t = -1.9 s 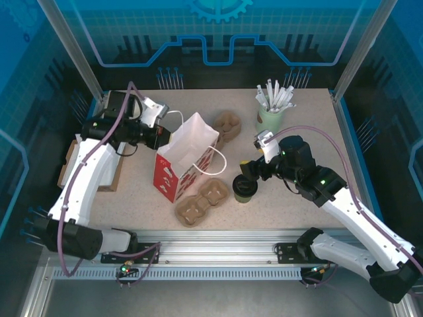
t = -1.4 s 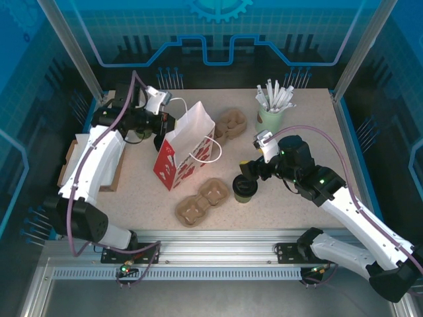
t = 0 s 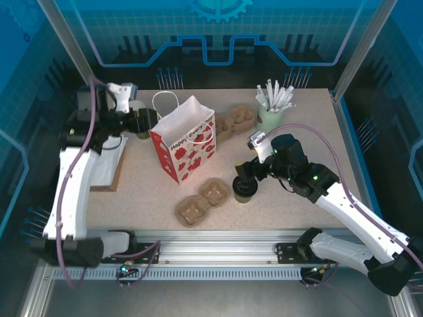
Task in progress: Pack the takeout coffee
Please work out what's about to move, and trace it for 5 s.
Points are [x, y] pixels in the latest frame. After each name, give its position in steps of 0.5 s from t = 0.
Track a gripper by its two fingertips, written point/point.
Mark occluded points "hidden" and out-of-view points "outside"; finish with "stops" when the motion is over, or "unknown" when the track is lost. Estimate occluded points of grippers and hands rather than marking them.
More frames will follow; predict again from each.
brown pulp cup carrier: [202, 202] [202, 202] [202, 202] [202, 202] [202, 202] [202, 202] [202, 202] [202, 201] [203, 175] [189, 128] [179, 102]
robot's left gripper: [143, 115]/[157, 115] [184, 178]/[195, 187] [192, 196]/[203, 205] [197, 198]/[206, 205] [199, 198]/[208, 206] [198, 199]/[206, 206] [198, 200]/[206, 206] [199, 198]/[205, 203] [201, 181]/[206, 187] [184, 124]/[190, 129] [174, 100]/[181, 103]
robot's right gripper: [238, 164]/[254, 151] [234, 168]/[249, 155] [236, 176]/[251, 162] [237, 175]/[253, 161] [238, 176]/[253, 162] [238, 176]/[253, 162] [238, 176]/[253, 162] [238, 176]/[254, 162] [250, 142]/[269, 133] [232, 120]/[250, 113] [202, 105]/[214, 100]

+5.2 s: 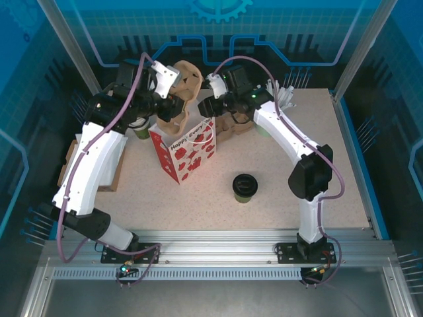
brown pulp cup carrier: [179, 98] [180, 96] [179, 100] [178, 104] [177, 107] [177, 107] [176, 107] [176, 112] [177, 116] [178, 120] [178, 123]
robot's left gripper: [175, 99]/[182, 103] [178, 97]/[184, 101] [182, 105]/[187, 108] [178, 107]/[183, 110] [176, 106]/[181, 109] [175, 105]/[181, 108] [174, 106]/[179, 108] [174, 110]/[179, 113] [174, 115]/[179, 118] [178, 121]/[182, 124] [176, 124]/[181, 127]
robot's right gripper: [200, 109]/[207, 105] [202, 108]/[205, 107] [203, 108]/[205, 107] [203, 108]/[205, 107] [203, 108]/[205, 107] [204, 108]/[205, 107] [204, 108]/[205, 107] [203, 106]/[205, 105] [205, 104]/[206, 103] stops

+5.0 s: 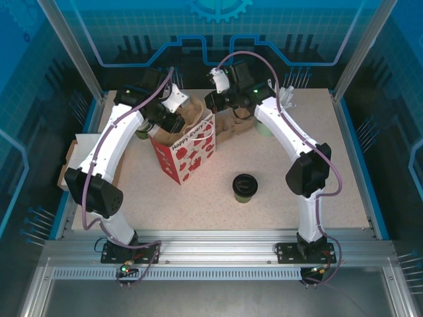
brown pulp cup carrier: [178, 123] [180, 124] [180, 125] [180, 126] [180, 127] [180, 128] [181, 130] [181, 132] [182, 136] [183, 141] [183, 144]
robot's left gripper: [176, 124]/[181, 127] [178, 127]/[182, 130] [178, 128]/[183, 131] [178, 128]/[182, 131] [177, 130]/[181, 133] [177, 131]/[182, 134] [178, 133]/[183, 136] [179, 135]/[184, 138] [181, 137]/[185, 140] [181, 140]/[186, 144] [182, 143]/[187, 146]
robot's right gripper: [206, 103]/[206, 103] [206, 103]/[206, 103] [205, 102]/[206, 102] [206, 102]/[206, 102] [206, 102]/[206, 102] [205, 103]/[205, 102] [203, 103]/[206, 102] [205, 99]/[216, 95] [219, 117]/[232, 111] [223, 125]/[237, 118] [223, 126]/[237, 119]

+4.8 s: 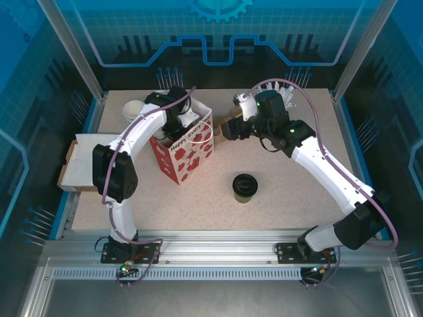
brown pulp cup carrier: [183, 143] [184, 146] [185, 150] [186, 154] [186, 154] [186, 155] hidden hidden hidden hidden hidden
robot's left gripper: [181, 141]/[186, 145] [183, 145]/[188, 149] [184, 151]/[189, 154] [185, 155]/[191, 158] [184, 156]/[191, 161] [182, 150]/[193, 156] [180, 130]/[193, 137] [176, 107]/[191, 114] [196, 132]/[209, 141] [215, 170]/[226, 181] [217, 169]/[228, 180]
robot's right gripper: [223, 126]/[237, 118] [223, 127]/[237, 119] [222, 127]/[236, 120] [222, 128]/[236, 121] [222, 129]/[236, 122] [222, 130]/[236, 123] [222, 130]/[236, 123] [222, 130]/[236, 122] [241, 154]/[256, 146] [250, 180]/[262, 179] [247, 182]/[254, 183]

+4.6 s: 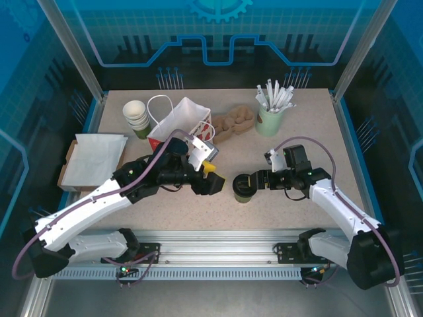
green coffee cup with black lid: [245, 188] [239, 190] [233, 192] [227, 195] stops
robot's left gripper: [216, 169]/[226, 181] [217, 169]/[228, 180] [218, 171]/[230, 181] [216, 181]/[227, 193] [220, 182]/[231, 199] [224, 181]/[234, 199] stops
robot's right gripper: [249, 181]/[260, 181] [246, 182]/[253, 183] [239, 185]/[244, 185] [235, 183]/[243, 183] [255, 171]/[267, 170] [259, 169]/[272, 169] stops

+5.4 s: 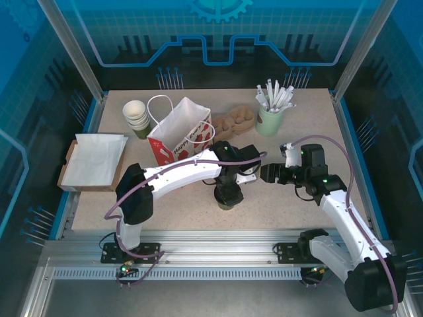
green coffee cup with black lid: [226, 195] [225, 195] [209, 152] [191, 117] [172, 124] [172, 134] [172, 139] [173, 142] [173, 145] [174, 147] [174, 149]
robot's left gripper: [223, 183]/[231, 201] [222, 184]/[229, 199] [215, 153]/[224, 169] [166, 106]/[183, 117] [159, 119]/[175, 127] [164, 125]/[178, 133] [164, 127]/[178, 135] [165, 132]/[178, 139] [165, 137]/[178, 145] stops
robot's right gripper: [260, 170]/[273, 169] [260, 170]/[273, 169] [252, 151]/[265, 149] [232, 132]/[246, 129] [230, 129]/[243, 125] [230, 132]/[244, 129] [231, 136]/[245, 133] [231, 137]/[245, 134] [232, 138]/[245, 134] [229, 146]/[243, 140] [227, 154]/[242, 146]

